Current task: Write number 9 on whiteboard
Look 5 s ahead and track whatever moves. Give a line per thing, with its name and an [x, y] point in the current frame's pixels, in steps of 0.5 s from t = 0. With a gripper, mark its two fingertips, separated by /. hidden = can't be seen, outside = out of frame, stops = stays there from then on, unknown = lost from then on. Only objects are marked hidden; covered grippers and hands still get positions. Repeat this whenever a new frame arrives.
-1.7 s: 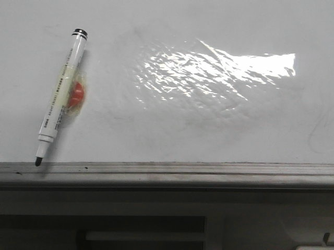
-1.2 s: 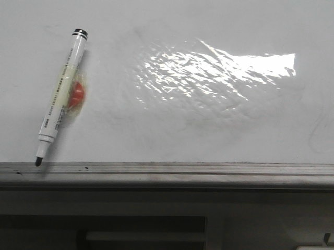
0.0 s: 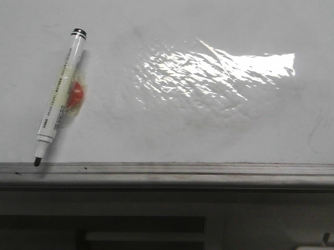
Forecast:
white marker with taped red magnet: [62, 94] [62, 94] [62, 94] [62, 94] [62, 94] [62, 94] [70, 96] [91, 100] [110, 102] [124, 102] [139, 101]
left gripper: outside outside outside outside outside outside [72, 125]/[56, 118] [84, 137]/[69, 125] [94, 145]/[80, 127] [100, 135]/[86, 109] [107, 124]/[92, 92]
right gripper: outside outside outside outside outside outside outside outside [303, 53]/[313, 57] [252, 63]/[263, 66] [200, 73]/[213, 75]

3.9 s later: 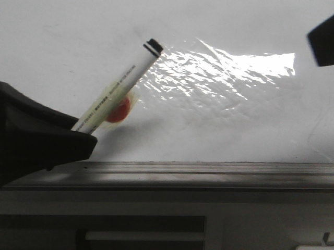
white marker with taped red magnet: [107, 103] [121, 102] [136, 101] [150, 100] [201, 0] [159, 9] [176, 53] [194, 96] [150, 75] [118, 59] [120, 58]
left gripper: [93, 147]/[79, 130] [99, 137]/[85, 113] [105, 126]/[90, 95] [112, 116]/[96, 78] outside outside outside outside outside [112, 113]/[96, 79] [118, 100]/[102, 81]
right gripper: [313, 51]/[323, 55] [262, 61]/[273, 64] [210, 71]/[223, 73] [159, 81]/[173, 82] outside outside outside [197, 74]/[219, 76] [154, 44]/[181, 51] [122, 23]/[154, 32] [123, 22]/[160, 32]

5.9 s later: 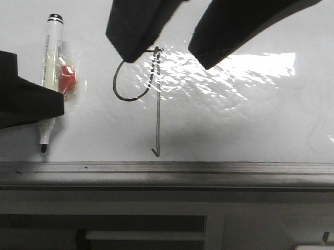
white marker with taped red magnet: [53, 80] [56, 84] [62, 90] stops
left gripper: [63, 104]/[45, 102] [67, 99]/[46, 99] [76, 66]/[44, 81] outside outside outside outside outside outside outside outside
right gripper: [121, 53]/[200, 61] [130, 66]/[201, 69] [163, 55]/[196, 59] [233, 44]/[242, 51] outside outside outside outside outside outside outside

